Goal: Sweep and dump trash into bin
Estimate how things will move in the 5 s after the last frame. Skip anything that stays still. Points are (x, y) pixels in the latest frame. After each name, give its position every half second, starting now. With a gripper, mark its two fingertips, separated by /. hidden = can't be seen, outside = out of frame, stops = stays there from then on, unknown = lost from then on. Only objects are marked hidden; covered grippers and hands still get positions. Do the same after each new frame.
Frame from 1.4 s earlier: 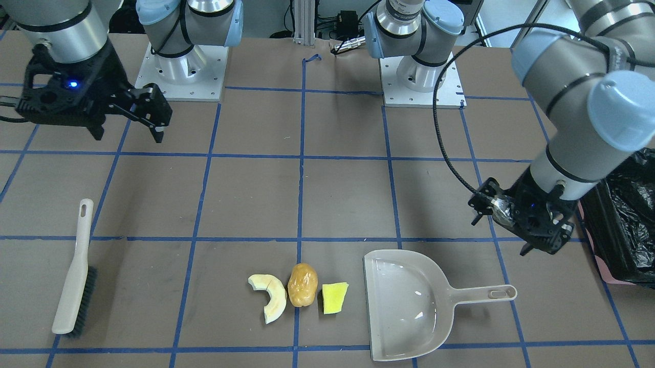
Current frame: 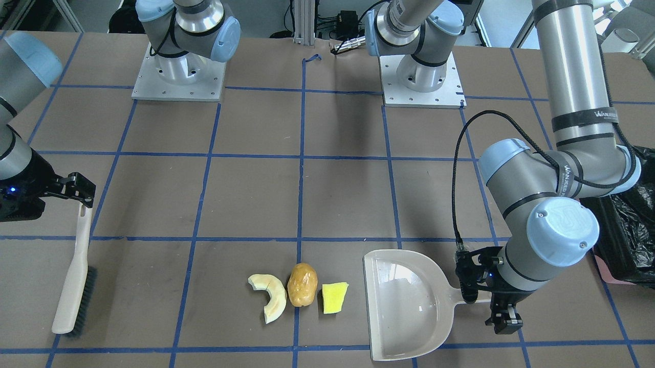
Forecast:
white hand brush: (75, 274) (75, 274) (75, 274) (73, 275) (76, 275) (107, 279) (139, 282) (183, 277) (233, 269) (256, 270) (279, 272)
pale curved melon slice: (270, 296) (270, 296) (270, 296) (270, 296) (270, 296) (270, 296) (270, 296) (270, 296) (270, 296) (284, 302) (297, 307)
brown potato: (302, 285) (302, 285) (302, 285) (302, 285) (302, 285) (302, 285) (302, 285) (302, 285) (302, 285) (311, 284) (320, 283)
yellow-green sponge piece: (334, 297) (334, 297) (334, 297) (334, 297) (334, 297) (334, 297) (334, 297) (334, 297) (334, 297) (342, 296) (349, 294)
robot's left gripper: (487, 322)/(478, 282) (490, 319)/(481, 281) (484, 308)/(477, 282) stops
robot's right gripper: (90, 203)/(45, 207) (98, 221)/(56, 224) (101, 225)/(66, 227) (98, 227)/(73, 229) (87, 230)/(76, 230) (88, 234)/(76, 235) (141, 237)/(129, 238) (208, 230)/(197, 229) (249, 221)/(239, 220) (262, 218)/(252, 217) (294, 222)/(284, 220)

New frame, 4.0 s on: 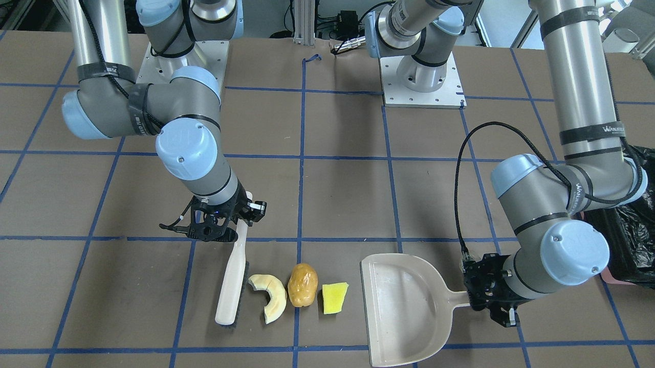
white hand brush: (233, 269) (256, 270) (279, 272) (311, 270) (346, 268) (376, 267) (375, 265) (311, 261) (246, 258) (178, 256) (111, 258)
beige dustpan: (413, 307) (414, 307) (414, 307) (414, 307) (414, 307) (414, 307) (418, 307) (438, 308) (457, 309) (502, 305) (575, 290)
pale curved melon slice: (270, 296) (284, 302) (297, 307) (327, 307) (361, 307) (388, 309) (401, 315) (421, 318) (441, 322) (489, 318) (564, 307)
brown potato: (302, 285) (311, 284) (320, 283) (348, 280) (381, 276) (408, 275) (421, 278) (435, 280) (449, 282) (490, 276) (558, 260)
yellow-green sponge piece: (334, 297) (342, 296) (349, 294) (372, 296) (398, 300) (419, 305) (433, 311) (451, 313) (469, 316) (514, 311) (586, 297)
robot's left gripper: (481, 306)/(477, 291) (481, 306)/(477, 291) (481, 307)/(477, 291) (482, 307)/(478, 291) (482, 306)/(477, 291) (481, 306)/(477, 291) (482, 305)/(478, 290) (481, 305)/(478, 290) (491, 306)/(486, 291) (573, 294)/(564, 279) outside
robot's right gripper: (249, 221)/(239, 220) (262, 218)/(252, 217) (294, 222)/(284, 220) (333, 220)/(323, 218) (369, 221)/(359, 219) (398, 216)/(387, 214) (406, 216)/(395, 214) (382, 207)/(371, 205) (301, 204)/(290, 201) (186, 206)/(174, 204) (112, 212)/(101, 212)

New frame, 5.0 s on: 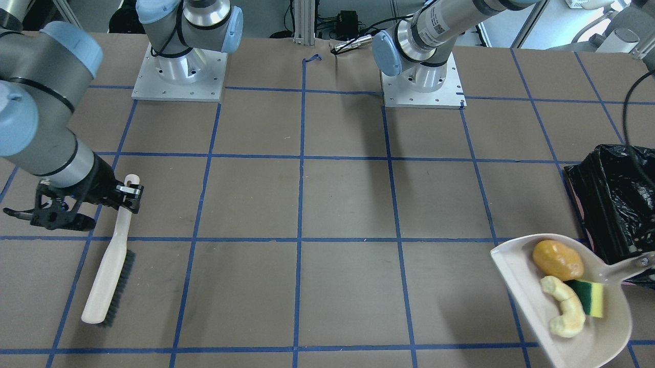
white hand brush: (113, 258) (90, 266) (70, 274) stops
beige dustpan: (572, 294) (614, 227) (654, 164) hidden hidden hidden hidden hidden hidden hidden hidden
brown potato: (558, 260) hidden hidden hidden (627, 189) (619, 188) (610, 186) stops
robot's right gripper: (115, 212)/(103, 211) (93, 222)/(82, 222) (91, 228)/(80, 228) (93, 229)/(82, 229) (93, 230)/(71, 230) (73, 204)/(27, 201) (68, 153)/(15, 150) (117, 142)/(61, 138) (135, 136)/(79, 134) (156, 128)/(100, 128) (156, 128)/(100, 128)

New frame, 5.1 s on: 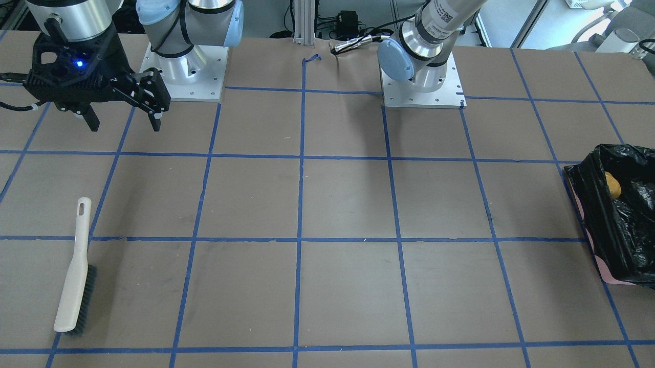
beige dustpan: hidden hidden hidden hidden hidden (627, 238) (552, 263) (482, 287) (456, 291) (429, 295) (418, 296)
robot's left gripper: outside outside outside outside outside outside (643, 276)/(635, 260) (551, 290)/(545, 275) (502, 300)/(498, 284) (484, 299)/(482, 284) (491, 313)/(484, 279)

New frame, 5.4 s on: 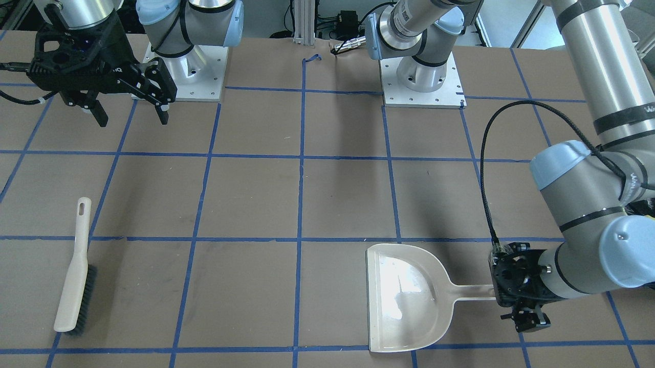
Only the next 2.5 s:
robot's left gripper: (503, 315)/(493, 269) (530, 264)/(512, 213) (518, 200)/(483, 154) (487, 151)/(441, 120) (478, 132)/(430, 116) (481, 135)/(429, 123)

